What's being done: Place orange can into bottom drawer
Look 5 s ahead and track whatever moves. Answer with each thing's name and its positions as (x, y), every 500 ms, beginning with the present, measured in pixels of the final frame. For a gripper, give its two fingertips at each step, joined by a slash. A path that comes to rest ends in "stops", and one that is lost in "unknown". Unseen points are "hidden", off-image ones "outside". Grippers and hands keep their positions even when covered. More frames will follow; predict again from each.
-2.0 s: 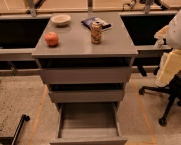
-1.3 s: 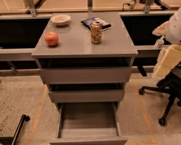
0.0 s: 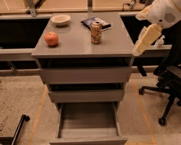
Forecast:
robot gripper: (135, 54)/(136, 17) (126, 50)/(131, 20) (117, 47)/(125, 23) (114, 46)/(124, 25) (109, 43)/(119, 25) (102, 40)/(113, 23) (94, 39)/(103, 25) (91, 39)/(98, 26) (88, 37)/(93, 29) (90, 36)/(93, 28) (91, 34)/(94, 27)

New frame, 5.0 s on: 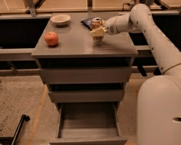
orange soda can: (97, 29) (100, 30) (102, 30) (99, 34) (97, 37) (92, 46) (90, 57) (91, 70) (92, 82) (88, 83) (85, 84)
robot gripper: (91, 34)/(94, 27) (92, 34)/(96, 27) (94, 35)/(98, 27) (92, 40)/(96, 31) (91, 42)/(94, 34) (86, 52)/(89, 42) (83, 63)/(87, 52) (84, 75)/(88, 65) (85, 87)/(88, 78) (82, 89)/(85, 79) (79, 91)/(82, 80)

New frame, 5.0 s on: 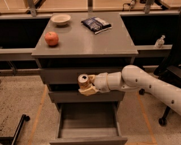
orange soda can: (85, 84) (83, 88) (82, 92) (81, 95) (80, 99) (78, 102) (77, 105) (76, 106) (75, 108) (75, 110) (76, 112)
robot gripper: (79, 91)/(82, 80) (78, 95)/(80, 84) (77, 99)/(79, 88) (77, 102)/(78, 91) (76, 105)/(77, 94) (74, 108)/(75, 98) (74, 110)/(75, 101) (73, 112)/(74, 102) (71, 114)/(72, 105) (72, 116)/(73, 106) (72, 117)/(73, 108)

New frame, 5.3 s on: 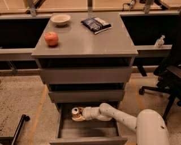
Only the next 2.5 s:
orange soda can: (76, 114) (74, 116) (72, 120) (71, 123) (69, 129) (67, 135)
robot gripper: (72, 118)/(74, 110) (71, 122)/(71, 113) (69, 126)/(70, 116) (68, 129)/(69, 120) (69, 135)/(71, 119) (71, 139)/(72, 117)

